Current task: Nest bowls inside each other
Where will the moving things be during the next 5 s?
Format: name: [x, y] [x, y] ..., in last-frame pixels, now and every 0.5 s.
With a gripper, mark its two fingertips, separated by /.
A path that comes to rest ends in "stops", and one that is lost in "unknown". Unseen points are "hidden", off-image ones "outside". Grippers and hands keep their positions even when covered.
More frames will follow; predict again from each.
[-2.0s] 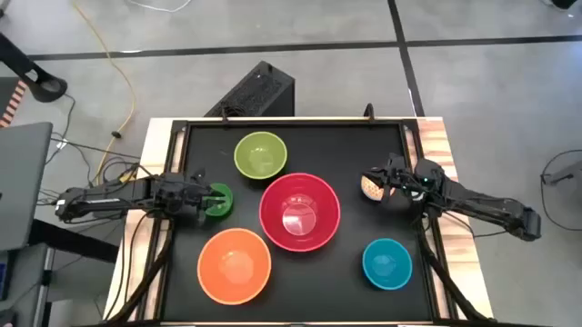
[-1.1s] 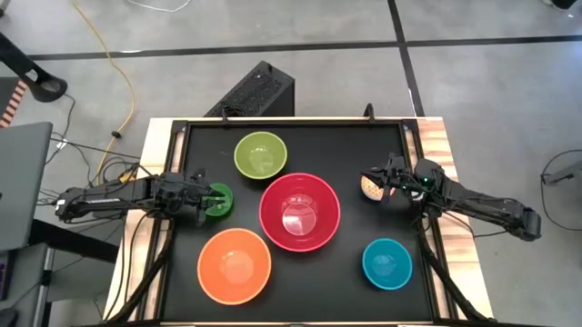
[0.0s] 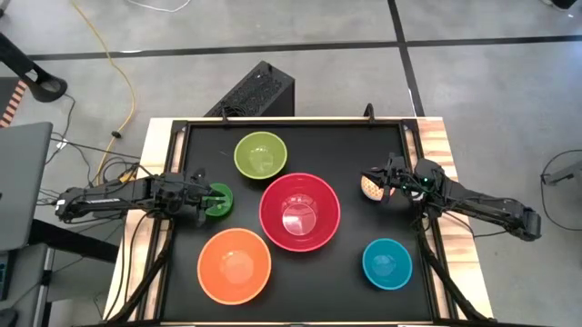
orange bowl: [234, 266] [234, 266] [234, 266] [234, 266] [234, 266] [234, 266] [234, 265] [237, 260] [240, 255] [255, 247] [289, 214]
right gripper: [362, 174]/[364, 172] [362, 174]/[364, 172] [383, 170]/[385, 166] [343, 177]/[344, 174] [274, 207]/[274, 204] [241, 227]/[241, 218] [224, 238]/[224, 225] [226, 231]/[225, 221] [227, 223]/[226, 218] [240, 213]/[239, 211] [280, 178]/[278, 174]

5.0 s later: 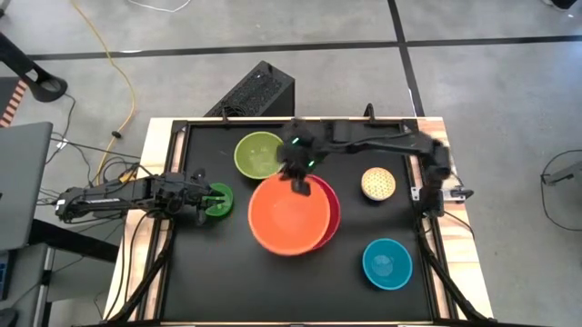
orange bowl: [289, 214] [296, 203] [297, 208] [298, 211] stops
lime green bowl: [260, 155] [260, 155] [260, 155] [260, 155] [260, 155] [260, 155] [260, 155] [260, 155] [260, 156] [257, 148] [250, 128]
right gripper: [280, 178]/[278, 174] [297, 173]/[296, 169] [299, 178]/[299, 173] [301, 181]/[302, 177] [299, 184]/[300, 178] [294, 182]/[299, 173] [283, 168]/[291, 160] [273, 155]/[283, 146] [271, 152]/[280, 145] [274, 149]/[280, 143] [271, 132]/[276, 128]

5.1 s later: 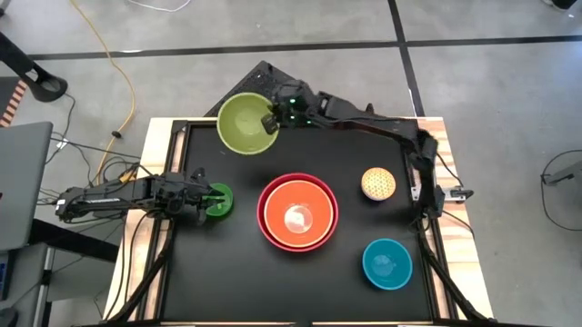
lime green bowl: [248, 124] [283, 190] [300, 211] stops
right gripper: [270, 129]/[276, 125] [304, 184]/[310, 179] [314, 208]/[324, 202] [312, 205]/[320, 198] [309, 206]/[317, 199] [309, 206]/[317, 199] [312, 207]/[321, 198] [326, 221]/[335, 211] [360, 253]/[364, 241] [380, 259]/[382, 243] [384, 256]/[386, 241]

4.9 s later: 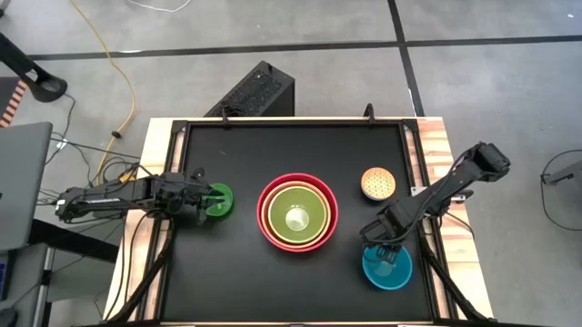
blue bowl: [387, 264] [384, 263] [368, 249] [333, 221] [301, 213] stops
right gripper: [385, 257]/[387, 241] [382, 250]/[384, 241] [375, 237]/[379, 231] [349, 212]/[354, 207] [312, 206]/[318, 199] [304, 203]/[309, 195] [303, 206]/[309, 197] [303, 206]/[310, 196] [302, 202]/[308, 192] [300, 203]/[307, 191] [285, 199]/[292, 188]

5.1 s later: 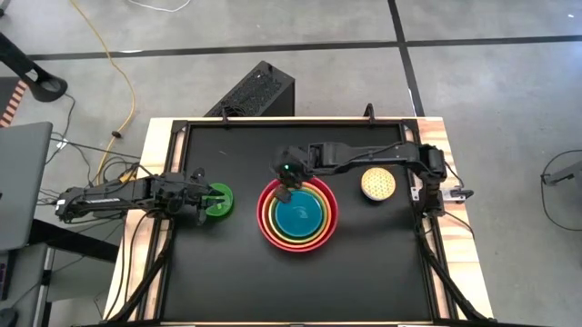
small patterned bowl: [378, 184] [378, 184] [378, 184] [378, 184] [378, 185] [376, 185] [353, 159] [307, 195] [303, 202] [300, 209] [296, 214]
right gripper: [281, 198]/[288, 187] [318, 190]/[326, 180] [355, 182]/[364, 172] [373, 179]/[384, 170] [375, 180]/[384, 171] [374, 179]/[381, 172] [359, 155]/[366, 149] [317, 191]/[323, 185] [311, 197]/[316, 191] [304, 204]/[310, 196] [299, 209]/[305, 200]

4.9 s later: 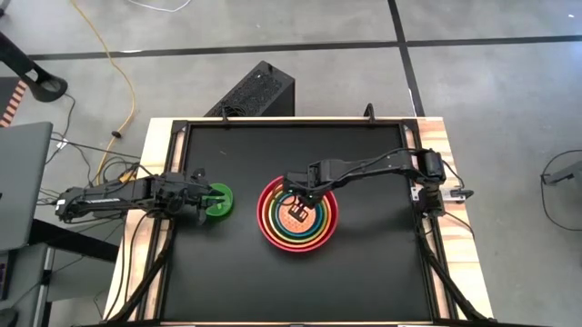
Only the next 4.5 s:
small dark green bowl: [216, 200] [216, 200] [216, 200] [216, 200] [216, 200] [216, 200] [217, 200] [217, 199] [218, 199] [225, 187]
right gripper: [299, 209]/[305, 201] [298, 210]/[305, 199] [298, 208]/[306, 197] [257, 192]/[266, 183] [237, 183]/[245, 175] [228, 192]/[237, 187] [227, 197]/[236, 193] [228, 196]/[235, 193] [228, 196]/[234, 192] [233, 185]/[239, 182]

